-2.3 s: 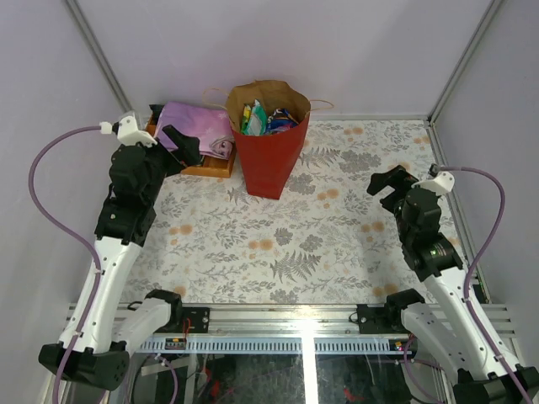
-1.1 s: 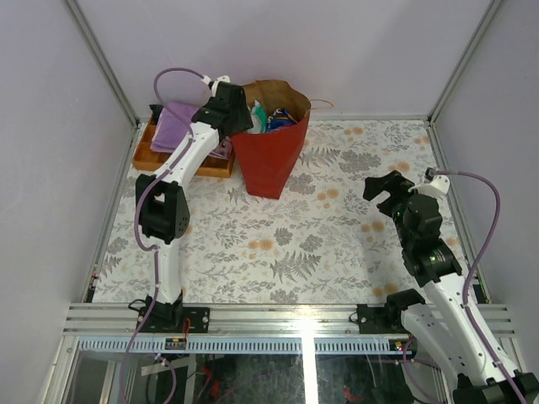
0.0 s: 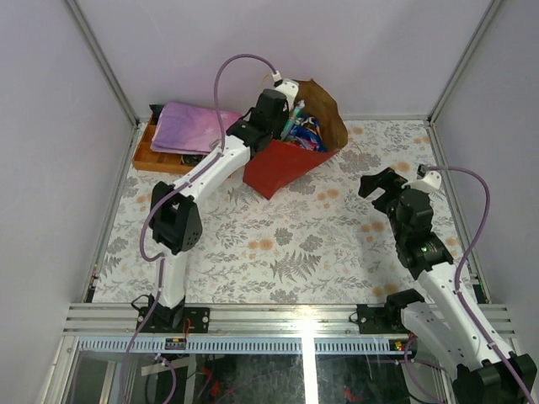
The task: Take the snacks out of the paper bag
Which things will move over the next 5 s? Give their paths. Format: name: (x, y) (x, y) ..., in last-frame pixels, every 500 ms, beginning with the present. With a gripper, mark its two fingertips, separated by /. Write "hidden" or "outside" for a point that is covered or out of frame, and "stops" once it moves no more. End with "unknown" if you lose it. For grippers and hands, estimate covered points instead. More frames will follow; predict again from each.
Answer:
red paper bag: (292, 140) (318, 158) (330, 176) (333, 186) (334, 188) (328, 179) (313, 157) (308, 154) stops
green snack packet: hidden hidden hidden (348, 195) (349, 197) (340, 192) (313, 176) (300, 171) stops
teal Fox's candy packet: (291, 121) hidden hidden (353, 192) (356, 189) (349, 182) (331, 163) (320, 159) stops
pink-purple Fox's candy packet: (302, 143) (313, 163) hidden (341, 212) (342, 215) (335, 206) (317, 187) hidden hidden hidden hidden
blue snack bag: (307, 135) (337, 159) (355, 163) hidden hidden hidden hidden (334, 147) stops
robot's left gripper: (273, 122)/(273, 122) (314, 146)/(314, 146) (330, 174)/(330, 174) (329, 170)/(329, 170) (330, 170)/(330, 170) (322, 158)/(323, 158) (296, 132)/(303, 140) (286, 137)/(306, 159) (272, 160)/(295, 178) (232, 151)/(259, 158) (225, 151)/(253, 157)
robot's right gripper: (363, 176)/(387, 189) (367, 185)/(389, 197) (361, 219)/(380, 235) (355, 229)/(373, 245) (358, 233)/(368, 241) (353, 227)/(354, 227) (329, 197)/(329, 197) (311, 173)/(320, 192) (324, 185)/(339, 200) (312, 186)/(324, 193) (313, 178)/(326, 186)

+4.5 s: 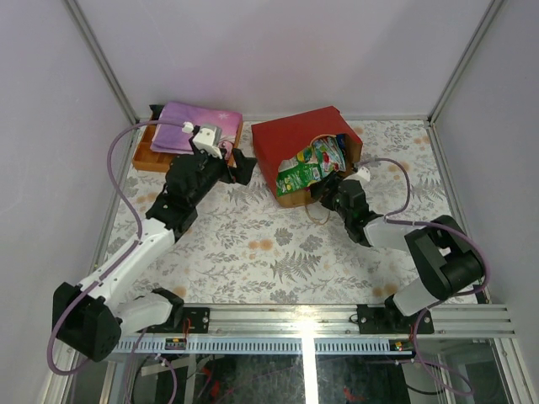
green snack packet: (299, 172) (299, 172) (299, 173) (298, 174) (297, 173) (317, 181) (351, 196) (384, 199) (389, 199) (387, 183) (398, 153)
teal Fox's candy packet: (319, 161) (319, 161) (318, 161) (317, 162) (310, 179) (305, 198) stops
blue snack bag: (334, 147) (334, 147) (334, 147) (333, 148) (328, 150) (326, 155) stops
robot's left gripper: (230, 150)/(258, 158) (225, 151)/(253, 157) (229, 152)/(254, 156) (230, 146)/(255, 149) (229, 143)/(253, 144) (229, 142)/(255, 142) (219, 136)/(245, 134) (207, 139)/(234, 134) (209, 142)/(234, 136) (213, 143)/(237, 138) (214, 146)/(238, 140)
robot's right gripper: (311, 185)/(324, 192) (313, 178)/(326, 186) (308, 173)/(320, 181) (311, 176)/(313, 177) (306, 173)/(306, 173) (323, 172)/(323, 172) (355, 195)/(355, 195) (386, 192)/(386, 192) (401, 193)/(401, 193) (396, 203)/(396, 203) (411, 150)/(411, 150)

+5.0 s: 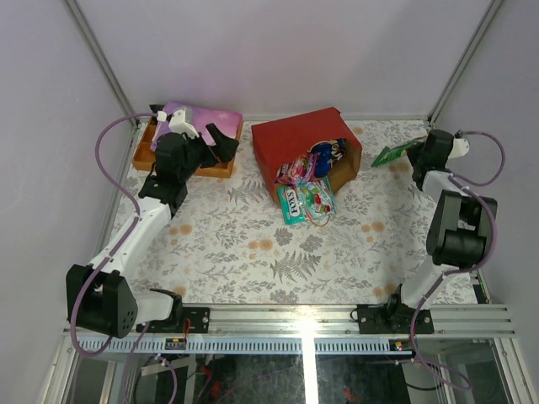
green snack packet: (400, 151) (389, 141) (383, 136) stops
teal Fox's candy packet: (306, 201) (306, 201) (306, 201) (306, 201) (306, 201) (306, 201) (306, 201) (306, 202) (312, 206) (332, 206) (368, 206)
robot's right gripper: (412, 147)/(412, 147) (394, 145)/(394, 146) (402, 139)/(403, 140) (396, 142)/(413, 158) (365, 171)/(380, 190) (328, 194)/(346, 207) (328, 210)/(343, 219) (326, 207)/(333, 213) (335, 214)/(336, 215) (348, 209)/(348, 209) (389, 211)/(389, 211)

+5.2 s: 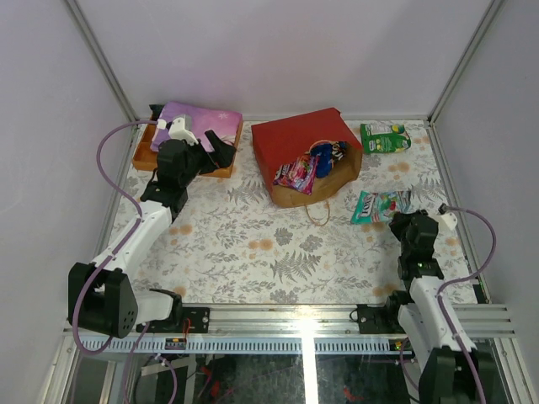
teal Fox's candy packet: (382, 207) (382, 191) (392, 167) (393, 160) stops
robot's left gripper: (211, 153)/(234, 146) (213, 152)/(236, 146) (215, 153)/(238, 147) (216, 154)/(239, 149) (219, 156)/(242, 150) (220, 156)/(243, 150) (221, 156)/(243, 151) (221, 156)/(243, 151) (221, 156)/(243, 151) (221, 156)/(243, 150) (221, 149)/(243, 145)
robot's right gripper: (396, 214)/(396, 214) (401, 203)/(401, 203) (413, 177)/(413, 177) (402, 158)/(413, 181) (342, 149)/(359, 165) (320, 153)/(341, 162) (308, 156)/(327, 162) (300, 159)/(319, 164) (299, 160)/(318, 164) (298, 165)/(324, 158) (302, 148)/(326, 124)

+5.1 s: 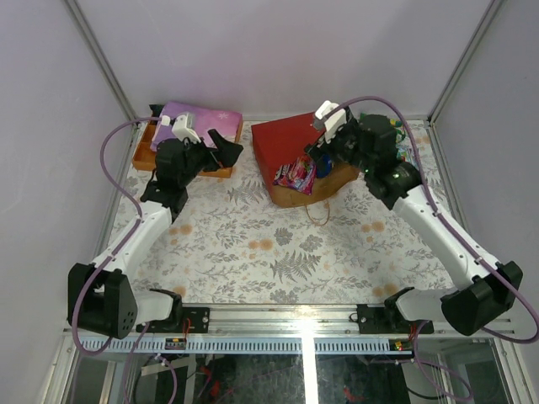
red paper bag: (306, 156) (306, 156) (306, 156) (305, 156) (303, 157) (300, 156) (297, 153) (295, 149) stops
pink-purple Fox's candy packet: (296, 174) (296, 174) (296, 174) (295, 174) (294, 173) (290, 171) (285, 168) (280, 165) stops
blue snack bag: (326, 159) (326, 159) (326, 159) (324, 161) (322, 164) (318, 165) (313, 165) (306, 164) stops
robot's left gripper: (221, 149)/(243, 145) (222, 148)/(244, 145) (286, 170)/(307, 178) (279, 194)/(302, 199) (250, 181)/(275, 178) (249, 174)/(263, 171) (242, 160)/(256, 158) (248, 153)/(263, 153) (254, 176)/(273, 172) (275, 185)/(292, 180) (261, 178)/(276, 171)
robot's right gripper: (306, 148)/(328, 123) (319, 159)/(329, 135) (315, 149)/(315, 149) (289, 145)/(289, 145) (281, 138)/(281, 138) (289, 126)/(289, 126) (284, 131)/(284, 131) (280, 137)/(280, 137) (283, 135)/(283, 135) (284, 140)/(284, 140) (284, 140)/(284, 140)

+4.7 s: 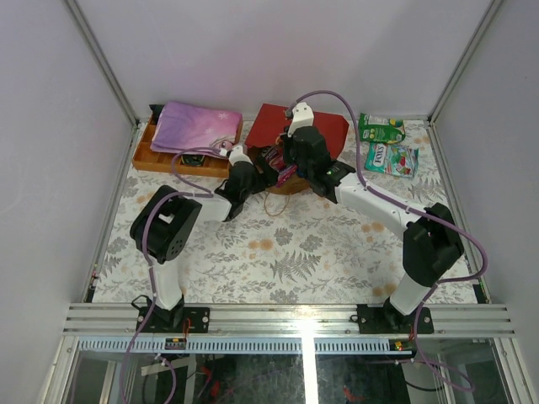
pink-purple Fox's candy packet: (279, 163) (279, 162) (277, 164) (271, 179) (241, 202) (206, 198) (171, 193) (160, 192) stops
blue snack bag: (305, 164) (304, 164) (305, 164) (311, 167) (314, 169) hidden hidden hidden hidden (315, 170) (316, 170)
robot's left gripper: (261, 179)/(277, 172) (265, 173)/(277, 167) (271, 170)/(271, 170) (271, 179)/(271, 179) (229, 206)/(229, 206) (174, 212)/(174, 212) (167, 199)/(167, 199) (154, 199)/(167, 177) (241, 215)/(263, 207) (267, 233)/(289, 234) (296, 207)/(319, 210)
robot's right gripper: (285, 141)/(285, 141) (284, 140)/(284, 140) (285, 147)/(285, 147) (295, 150)/(295, 150) (293, 150)/(293, 150) (283, 156)/(283, 156) (280, 151)/(280, 151) (280, 151)/(280, 151) (284, 149)/(284, 149) (293, 154)/(293, 154) (298, 157)/(298, 157)

